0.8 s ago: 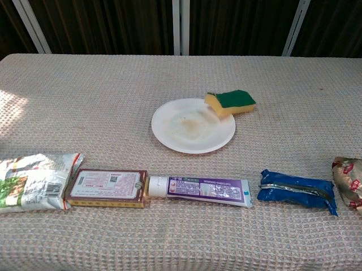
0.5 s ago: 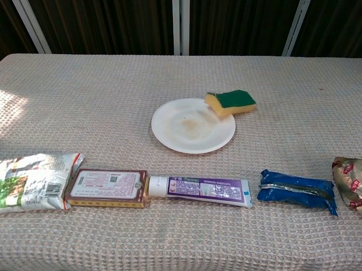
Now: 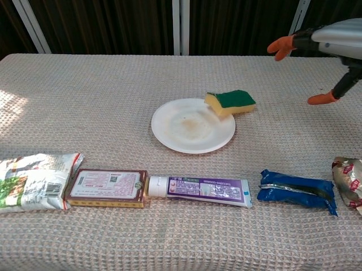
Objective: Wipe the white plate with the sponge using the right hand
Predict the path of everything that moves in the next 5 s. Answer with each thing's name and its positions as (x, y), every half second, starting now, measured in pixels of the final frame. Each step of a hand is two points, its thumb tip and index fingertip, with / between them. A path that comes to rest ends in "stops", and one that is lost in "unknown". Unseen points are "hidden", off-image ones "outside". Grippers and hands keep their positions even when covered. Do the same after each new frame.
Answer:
green and yellow sponge: (230, 103) (230, 103) (230, 103) (230, 99) (225, 81) (207, 97) (194, 108) (198, 107) (197, 117) (196, 116) (193, 121)
white plate: (193, 125) (193, 125) (193, 125) (193, 125) (193, 125) (193, 126) (193, 126) (192, 128) (191, 131) stops
silver robot hand: (308, 102)/(276, 59) (248, 106)/(225, 82) (250, 110)/(232, 90) (245, 102)/(234, 90) (239, 76)/(225, 69) (221, 90)/(205, 84) (207, 99)/(191, 92) (211, 97)/(194, 91) (209, 107)/(192, 101) (209, 105)/(191, 99) (205, 111)/(188, 106)

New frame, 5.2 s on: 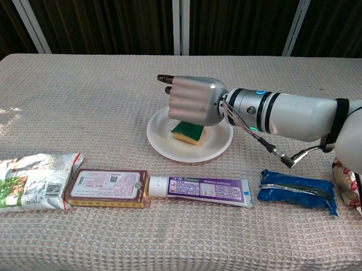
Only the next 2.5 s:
green and yellow sponge: (191, 126) (194, 112) (204, 110) (255, 100) (260, 110) (260, 110)
silver robot hand: (203, 117)/(186, 112) (206, 102)/(189, 97) (216, 103)/(199, 97) (267, 102)/(252, 93) (311, 90)/(283, 59) (361, 55)/(350, 18)

